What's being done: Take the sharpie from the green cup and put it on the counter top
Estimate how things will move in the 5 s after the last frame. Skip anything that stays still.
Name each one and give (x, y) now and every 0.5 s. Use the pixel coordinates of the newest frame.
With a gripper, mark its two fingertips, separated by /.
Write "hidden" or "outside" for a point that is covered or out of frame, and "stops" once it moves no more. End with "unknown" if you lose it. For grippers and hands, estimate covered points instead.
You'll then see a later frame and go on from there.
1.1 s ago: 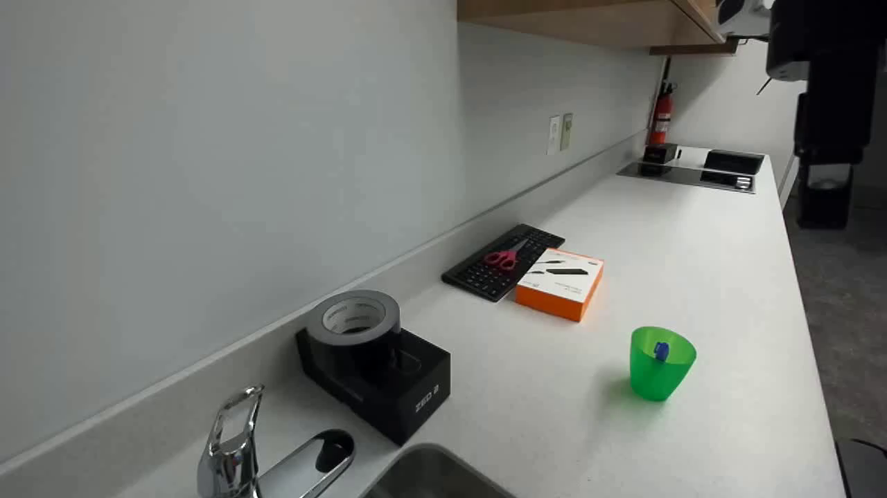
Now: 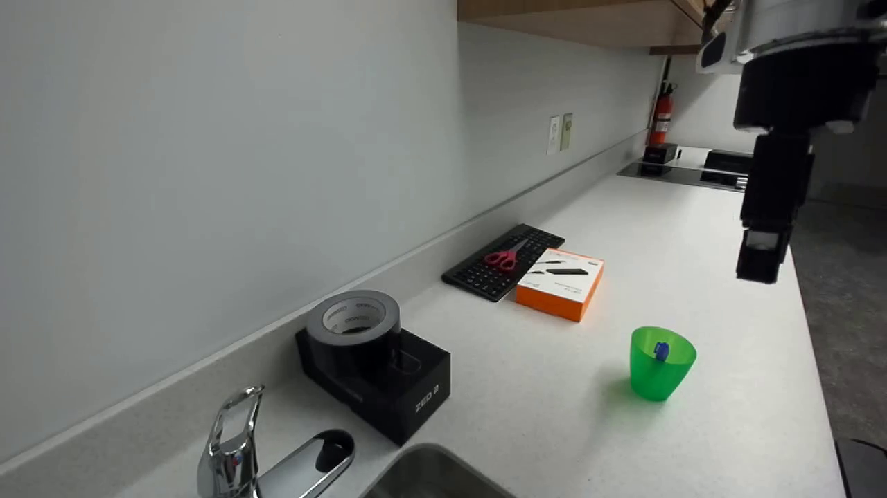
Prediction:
gray sharpie with blue cap: (656, 368) (656, 368) (656, 368) (656, 368) (656, 368) (656, 368) (642, 355) (643, 337) (642, 299) (610, 332) (592, 384)
green plastic cup: (660, 364) (660, 364) (660, 364) (660, 364) (660, 364) (660, 364) (639, 355) (634, 352) stops
gripper: (768, 258)/(757, 277) (726, 293)/(695, 314) (722, 292)/(690, 312) (704, 307)/(666, 334) (707, 329)/(664, 361) (690, 350)/(659, 370) (661, 350)/(653, 355) (662, 338)/(654, 341) (670, 285)/(662, 288) (641, 319)/(634, 324) (601, 402)/(595, 409)

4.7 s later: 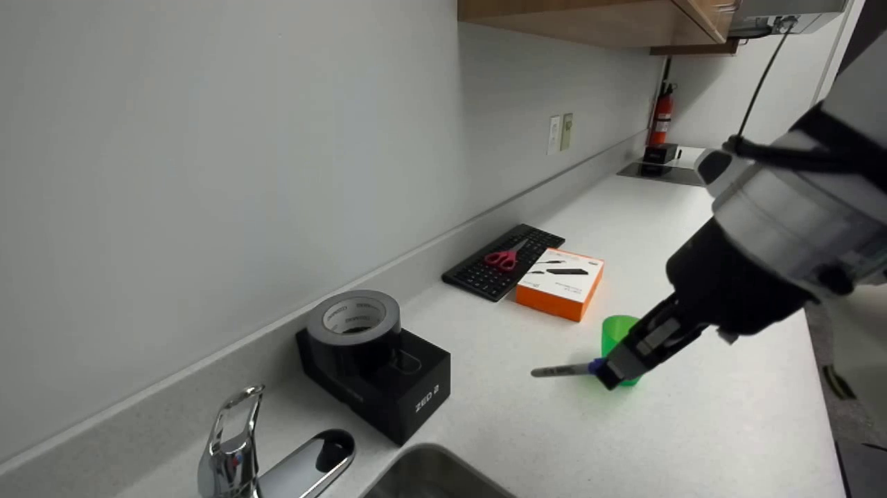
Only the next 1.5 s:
gray sharpie with blue cap: (585, 369) (598, 397) (604, 422) (604, 422)
gripper: (611, 370)/(604, 377) (612, 399)/(605, 406) (621, 404)/(595, 433) (618, 397)/(580, 438)

